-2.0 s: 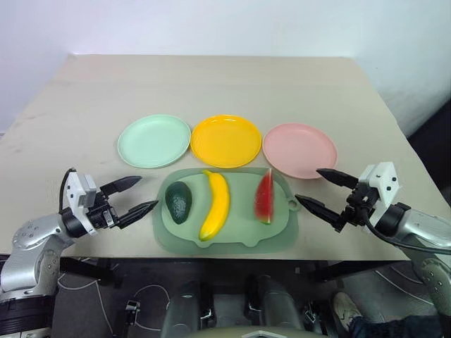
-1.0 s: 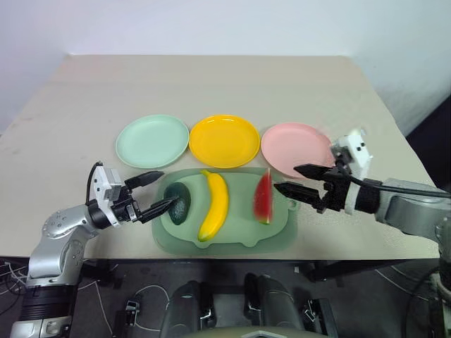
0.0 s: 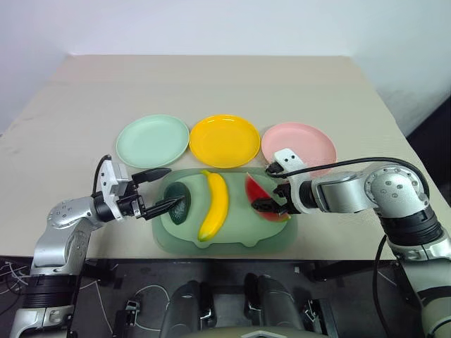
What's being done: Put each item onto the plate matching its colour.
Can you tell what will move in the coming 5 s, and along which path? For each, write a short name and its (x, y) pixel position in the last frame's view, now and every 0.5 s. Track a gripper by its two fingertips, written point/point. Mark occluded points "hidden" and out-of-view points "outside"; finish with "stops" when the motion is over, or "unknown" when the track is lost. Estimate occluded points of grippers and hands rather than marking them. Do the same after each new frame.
red watermelon slice: (265, 200) (269, 200) (292, 135) (307, 137) (306, 137) (305, 139) (301, 137) (301, 137) (303, 137) (301, 135) (299, 136)
yellow banana: (216, 205) (216, 205) (216, 205) (211, 206) (211, 206) (212, 206) (210, 207) (208, 208) (208, 208) (208, 206) (212, 151)
dark green avocado: (177, 202) (177, 202) (177, 202) (171, 204) (172, 204) (173, 204) (170, 205) stops
left gripper: (185, 197)/(172, 170) (184, 196)/(171, 170) (180, 196)/(166, 170) (177, 194)/(162, 168) (175, 193)/(159, 168) (173, 191)/(156, 166) (174, 189)/(160, 164) (177, 190)/(162, 164) (184, 189)/(168, 163) (184, 189)/(168, 163) (174, 191)/(161, 164)
right gripper: (251, 204)/(273, 191) (256, 204)/(271, 190) (278, 139)/(294, 129) (286, 146)/(304, 136) (266, 155)/(284, 143) (239, 166)/(259, 154) (210, 185)/(218, 178) (197, 192)/(204, 184) (198, 194)/(204, 184) (197, 194)/(208, 178) (204, 141)/(218, 127)

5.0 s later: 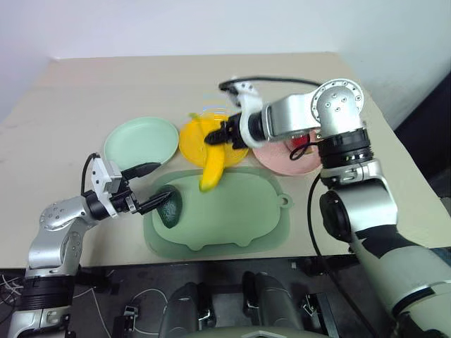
red watermelon slice: (299, 136) (297, 135) hidden (297, 135) (297, 137) (305, 139) (307, 140) (308, 141) (314, 143) stops
yellow banana: (212, 151) (221, 134) (216, 137) (221, 135) (219, 135) (224, 136) (225, 136) (227, 136) (233, 136) stops
dark green avocado: (168, 206) (168, 206) (166, 206) (168, 206) (168, 206) (173, 204) (173, 204) (174, 203) (181, 185) (193, 184) (199, 188)
left gripper: (174, 191)/(161, 164) (175, 192)/(161, 166) (173, 197)/(159, 170) (173, 198)/(157, 172) (171, 194)/(156, 167) (166, 192)/(149, 166) (173, 193)/(153, 169) (184, 199)/(161, 182) (180, 207)/(159, 194) (201, 196)/(179, 178) (208, 185)/(188, 165)
right gripper: (204, 141)/(218, 127) (216, 125)/(225, 116) (209, 131)/(216, 125) (211, 108)/(218, 104) (237, 160)/(256, 140) (236, 179)/(254, 151) (233, 182)/(249, 153) (237, 192)/(251, 160) (241, 190)/(256, 159) (244, 187)/(259, 156) (244, 185)/(260, 155)

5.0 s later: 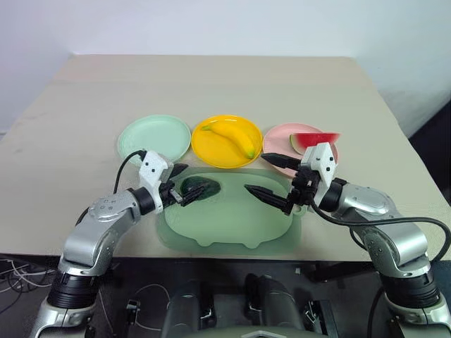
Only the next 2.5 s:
dark green avocado: (199, 188) (201, 192) (194, 189) (152, 140) (156, 140) (159, 141)
left gripper: (208, 185)/(188, 165) (214, 195)/(199, 173) (207, 193)/(195, 176) (165, 140)/(149, 130) (160, 147)/(140, 133) (155, 154)/(131, 137)

